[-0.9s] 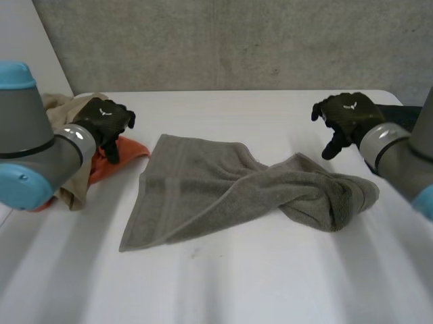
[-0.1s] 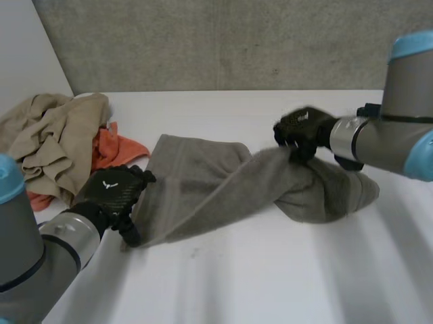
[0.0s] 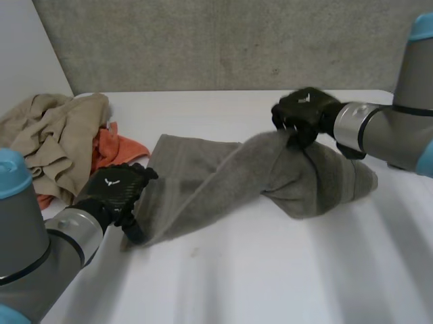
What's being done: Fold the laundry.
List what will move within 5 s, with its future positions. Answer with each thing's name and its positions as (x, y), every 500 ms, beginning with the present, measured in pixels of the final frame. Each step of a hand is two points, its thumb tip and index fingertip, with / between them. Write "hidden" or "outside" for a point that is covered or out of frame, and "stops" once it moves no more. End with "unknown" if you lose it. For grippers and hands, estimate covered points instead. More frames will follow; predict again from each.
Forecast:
grey towel: (245, 182) (247, 175) (248, 168) (252, 186) (225, 71) (231, 151) (231, 183) (229, 183) (240, 184) (238, 123) (231, 105)
left robot hand: (140, 241)/(157, 177) (167, 240)/(173, 190) (193, 239)/(189, 204) (150, 195)/(149, 175) (106, 18)/(110, 5) (123, 135)/(129, 122) (124, 186)/(132, 170) (111, 185)/(119, 170) (88, 202)/(99, 187) (113, 107)/(119, 91) (103, 114)/(112, 102)
right robot hand: (292, 144)/(279, 128) (288, 118)/(270, 99) (284, 91)/(262, 69) (299, 128)/(281, 110) (325, 20)/(321, 5) (313, 129)/(294, 97) (307, 162)/(276, 135) (314, 183)/(294, 169) (396, 179)/(372, 163) (377, 55)/(367, 38) (370, 99)/(360, 83)

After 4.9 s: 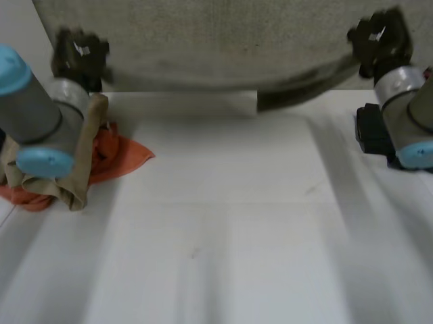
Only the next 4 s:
grey towel: (230, 82) (237, 194) (235, 93) (232, 42) (224, 160) (221, 165) (221, 165) (229, 182) (242, 211)
left robot hand: (100, 82)/(108, 70) (115, 240)/(127, 228) (100, 122)/(111, 108) (95, 61)/(105, 45) (121, 194)/(128, 180) (108, 212)/(117, 195) (103, 213)/(113, 196) (94, 228)/(105, 211) (81, 252)/(95, 234)
right robot hand: (363, 72)/(354, 55) (398, 207)/(380, 196) (401, 97)/(391, 87) (394, 42)/(389, 31) (357, 171)/(348, 158) (357, 175)/(348, 163) (358, 177)/(348, 165) (374, 191)/(361, 180) (401, 214)/(383, 204)

